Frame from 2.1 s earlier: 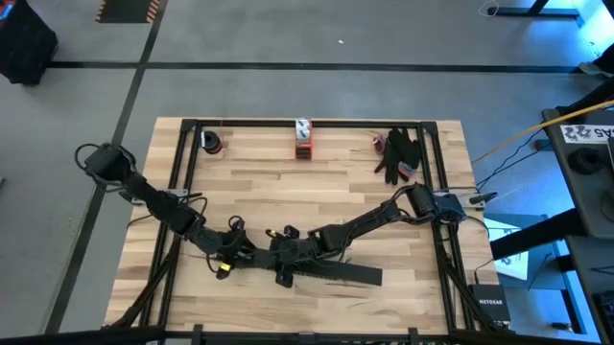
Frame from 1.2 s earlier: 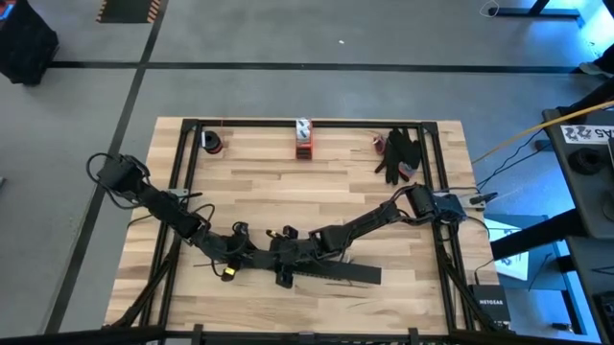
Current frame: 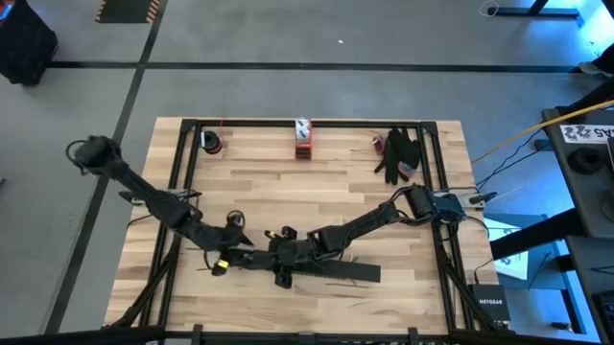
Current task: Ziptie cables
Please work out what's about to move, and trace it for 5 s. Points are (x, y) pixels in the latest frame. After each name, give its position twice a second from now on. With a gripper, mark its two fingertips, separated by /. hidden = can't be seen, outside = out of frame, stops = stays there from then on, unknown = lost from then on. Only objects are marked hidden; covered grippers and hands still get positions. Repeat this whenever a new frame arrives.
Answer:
black zip tie: (221, 267) (220, 269) (217, 267) (214, 265) (210, 264) (207, 263) (208, 263) (209, 263) (211, 264) stops
robot's left gripper: (253, 247)/(249, 263) (241, 251)/(237, 265) (235, 258)/(234, 272) (227, 249)/(225, 264) (208, 256)/(208, 271) (214, 253)/(215, 262) (214, 251)/(214, 252) (214, 252)/(214, 252) (208, 256)/(209, 264) (215, 269)/(212, 279) (250, 249)/(248, 259)

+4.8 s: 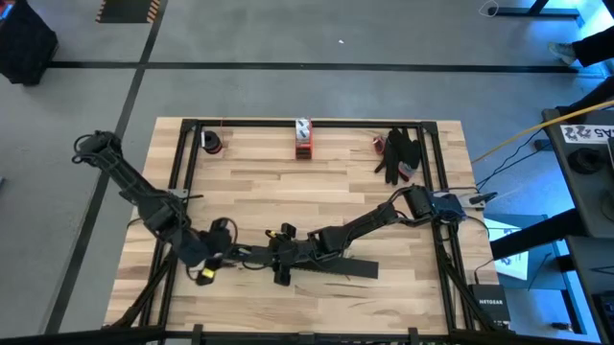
black zip tie: (212, 267) (212, 268) (214, 273) (216, 279) (218, 284) (215, 278) (212, 272) (212, 269) (215, 277) (217, 282) (209, 268)
robot's left gripper: (235, 258)/(233, 267) (249, 242)/(249, 251) (242, 245)/(241, 255) (252, 236)/(251, 246) (240, 246)/(239, 255) (246, 247)/(245, 260) (241, 244)/(238, 262) (249, 251)/(245, 268) (248, 251)/(246, 264) (249, 253)/(246, 265) (242, 251)/(238, 268)

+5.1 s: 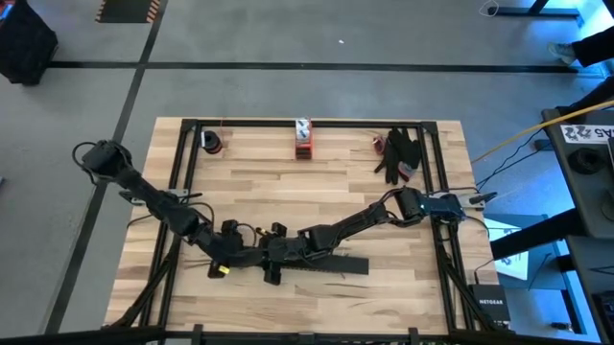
thin red and black cables: (266, 260) (268, 262) (269, 262) (272, 261) (275, 259) (276, 259) (278, 260) (281, 261) (280, 261) (280, 258) (280, 255)
robot's left gripper: (240, 251)/(236, 268) (240, 253)/(238, 267) (244, 253)/(241, 267) (251, 253)/(248, 267) (254, 253)/(251, 270) (236, 250)/(232, 267) (240, 253)/(237, 266) (246, 255)/(243, 269) (247, 253)/(244, 268) (238, 252)/(234, 267) (240, 244)/(237, 259)
robot's right gripper: (256, 262)/(259, 248) (256, 264)/(259, 250) (255, 263)/(258, 249) (249, 262)/(252, 248) (250, 263)/(253, 249) (252, 264)/(255, 250) (250, 265)/(252, 251) (247, 263)/(250, 249) (243, 265)/(246, 251) (249, 264)/(253, 245) (249, 250)/(254, 231)

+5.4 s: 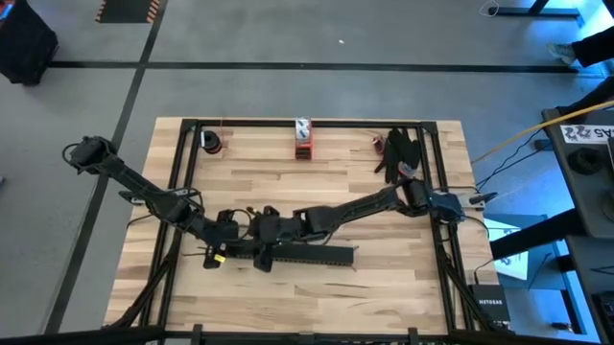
black slotted cable duct: (287, 252) (290, 252) (293, 252) (298, 253) (298, 242) (298, 216) (298, 189) (298, 189) (299, 185) stops
black zip tie: (203, 254) (206, 254) (209, 254) (213, 256) (213, 243) (217, 223) (222, 203) (221, 203) (222, 195) (223, 189) (223, 189)
thin red and black cables: (280, 252) (282, 252) (284, 252) (289, 253) (288, 242) (289, 217) (291, 190) (290, 190) (290, 186) stops
robot's left gripper: (239, 242)/(236, 256) (240, 241)/(237, 256) (238, 235)/(234, 250) (219, 223)/(217, 239) (220, 223)/(217, 239) (220, 223)/(217, 239) (222, 218)/(221, 233) (222, 217)/(222, 232) (221, 217)/(222, 232) (226, 210)/(226, 220) (198, 180)/(198, 181)
robot's right gripper: (245, 253)/(250, 234) (246, 242)/(247, 241) (250, 249)/(250, 249) (278, 251)/(278, 251) (295, 246)/(295, 246) (294, 200)/(294, 200) (281, 194)/(281, 194) (264, 193)/(264, 193) (267, 184)/(267, 184) (263, 171)/(263, 171) (285, 178)/(285, 178)

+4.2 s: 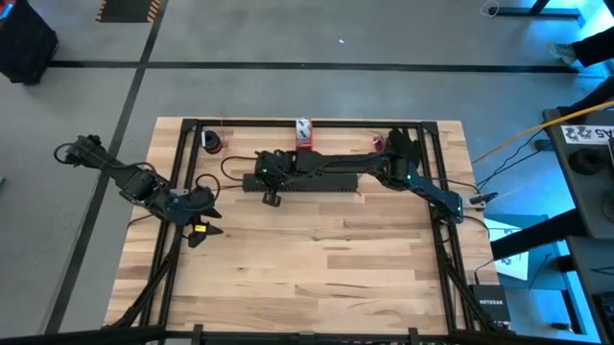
robot's left gripper: (221, 218)/(222, 231) (219, 200)/(219, 201) (195, 180)/(195, 180) (201, 186)/(201, 186) (201, 185)/(201, 186) (202, 186)/(201, 186) (214, 207)/(213, 207) (226, 216)/(226, 216) (233, 210)/(233, 211) (237, 206)/(237, 206) (237, 205)/(237, 206)
robot's right gripper: (266, 183)/(266, 183) (265, 170)/(265, 169) (302, 184)/(302, 183) (336, 199)/(336, 199) (354, 195)/(354, 195) (375, 192)/(375, 192) (381, 194)/(381, 193) (378, 198)/(378, 198) stops

